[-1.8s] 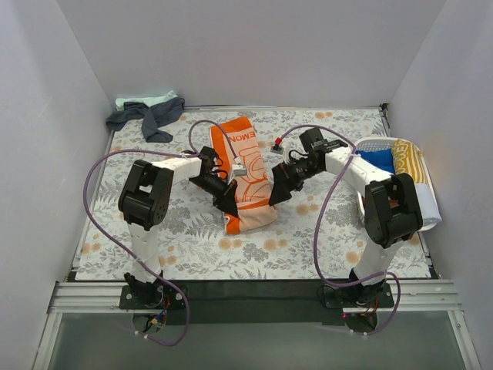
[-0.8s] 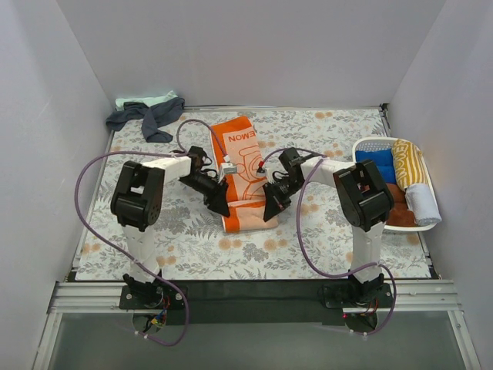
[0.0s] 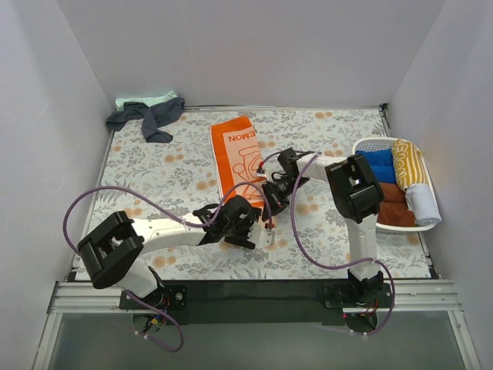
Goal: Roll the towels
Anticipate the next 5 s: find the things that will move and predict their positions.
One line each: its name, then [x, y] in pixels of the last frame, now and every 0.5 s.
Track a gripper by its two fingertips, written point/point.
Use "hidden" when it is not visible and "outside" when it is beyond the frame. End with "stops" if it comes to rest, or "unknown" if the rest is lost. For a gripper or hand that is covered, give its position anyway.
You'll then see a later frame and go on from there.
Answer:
orange printed towel: [242, 175] [242, 175] [243, 180] [244, 185] [244, 188] [244, 189] [243, 189] [243, 189] [243, 188] [243, 187] [240, 192]
robot's left gripper: [246, 212]/[243, 232] [248, 219]/[247, 222] [247, 227]/[246, 230] [246, 236]/[245, 238] [244, 236]/[244, 237] [231, 218]/[230, 223] [211, 203]/[212, 219] [239, 221]/[234, 242] [242, 230]/[241, 233] stops
robot's right gripper: [263, 220]/[263, 220] [263, 218]/[267, 218] [290, 202]/[297, 194] [269, 234]/[270, 214] [256, 238]/[256, 230] [255, 232]/[255, 231] [253, 236]/[253, 235] [252, 233]/[252, 233] [254, 230]/[254, 230] [277, 185]/[282, 182] [271, 217]/[278, 197]

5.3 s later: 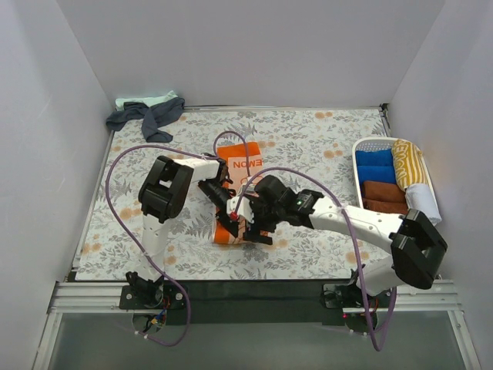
orange printed towel: [239, 194] [236, 195] [236, 195] [238, 200] [240, 204] [241, 204] [240, 205] [236, 207] [232, 210] [230, 214] [231, 217]
robot's left gripper: [238, 236]/[238, 237] [235, 235]/[235, 237] [202, 195]/[204, 202] [217, 217]/[215, 239] [234, 235]/[230, 244] [236, 235]/[234, 241] [240, 235]/[239, 238] [238, 237]/[237, 238] [234, 235]/[233, 236] [200, 189]/[201, 196] [211, 218]/[210, 240]
robot's right gripper: [252, 238]/[252, 215] [247, 235]/[246, 233] [246, 232]/[246, 230] [243, 237]/[243, 237] [245, 239]/[245, 240] [254, 205]/[260, 200] [278, 200]/[287, 181] [257, 242]/[256, 221] [249, 238]/[248, 235] [244, 245]/[243, 243] [242, 243]/[242, 243]

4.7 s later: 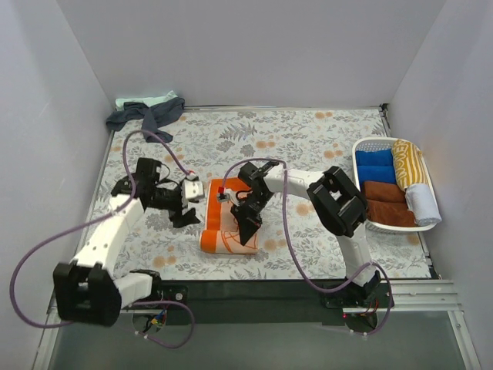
orange printed towel: [230, 217] [232, 217] [233, 217] [235, 214] [236, 210] [235, 207] [233, 208] [233, 219] [235, 230] stops
robot's left gripper: [199, 202]/[201, 220] [226, 237]/[220, 258] [230, 230]/[227, 245] [231, 232]/[230, 237] [232, 225]/[231, 228] [232, 221]/[232, 222] [232, 220]/[232, 221] [226, 207]/[225, 213] [204, 191]/[207, 208] [231, 229]/[226, 252] [233, 234]/[230, 246]
robot's right gripper: [242, 244]/[242, 243] [243, 242]/[244, 242] [244, 241]/[245, 241] [248, 219]/[252, 217] [274, 182]/[280, 174] [254, 217]/[256, 201] [248, 225]/[247, 213] [246, 219]/[246, 217] [247, 233]/[247, 232] [247, 239]/[248, 239] [247, 237]/[249, 237]

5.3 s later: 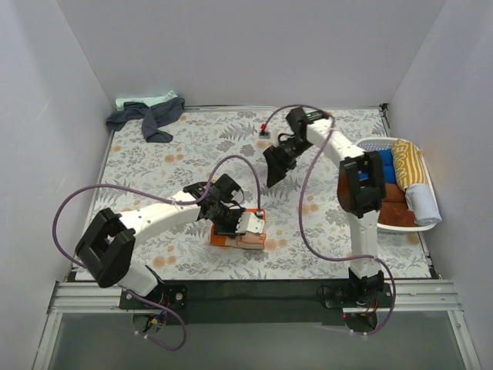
orange printed towel: [238, 229] [241, 225] [241, 224] [240, 221] [239, 217] [241, 218] [243, 219] [243, 217] [243, 224] [243, 229] [282, 193]
robot's left gripper: [236, 233]/[235, 237] [239, 224]/[239, 226] [239, 220]/[239, 222] [232, 210]/[231, 216] [211, 195]/[212, 218] [233, 204]/[230, 229] [237, 214]/[235, 224] [238, 214]/[237, 222] [239, 220]/[238, 225] [239, 223]/[238, 227] [234, 220]/[233, 225]
robot's right gripper: [267, 187]/[274, 179] [278, 200]/[283, 183] [251, 228]/[251, 204] [251, 225]/[251, 221] [249, 220]/[249, 217] [248, 221]/[248, 219] [257, 216]/[260, 208] [278, 192]/[282, 185] [254, 227]/[256, 201] [251, 238]/[250, 214] [248, 230]/[248, 219]

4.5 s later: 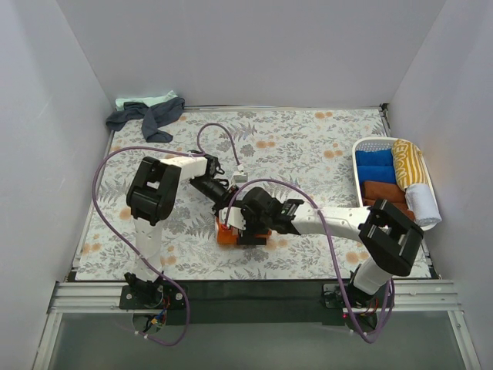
orange printed towel: [243, 229] [282, 193] [321, 158] [354, 133] [367, 151] [374, 161] [378, 162] [376, 164] stops
robot's left gripper: [239, 223]/[238, 227] [230, 219]/[229, 224] [201, 173]/[207, 192] [182, 148]/[201, 165] [180, 157]/[200, 172] [178, 159]/[199, 173] stops
robot's right gripper: [250, 236]/[249, 214] [248, 230]/[248, 219] [270, 206]/[273, 197] [362, 133]/[372, 131] [368, 154]/[378, 155] [370, 163]/[380, 164] [371, 168]/[383, 168] [370, 170]/[381, 169] [378, 169]/[390, 169] [370, 171]/[382, 170] [359, 173]/[385, 171]

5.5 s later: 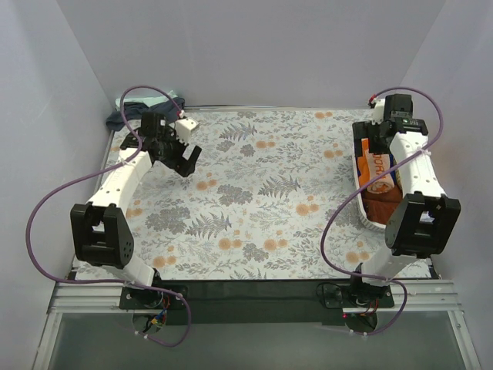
dark blue-grey towel: [149, 118] [149, 118] [149, 118] [145, 111] [139, 98] [167, 126] [225, 190] [240, 207] stops
robot's left gripper: [173, 154]/[194, 169] [138, 112]/[160, 118] [142, 132]/[160, 135] [151, 120]/[153, 121] [123, 38]/[126, 40] [167, 73]/[169, 76] [249, 168]/[250, 173] [233, 149]/[238, 170] [193, 178]/[201, 190] [194, 194]/[200, 205] [188, 213]/[189, 215]
robot's right gripper: [359, 154]/[390, 151] [354, 138]/[385, 131] [350, 143]/[379, 134] [351, 144]/[380, 134] [353, 143]/[383, 131] [351, 146]/[381, 130] [349, 159]/[376, 141] [330, 180]/[346, 165] [298, 222]/[308, 211] [289, 227]/[299, 219] [295, 222]/[296, 221]

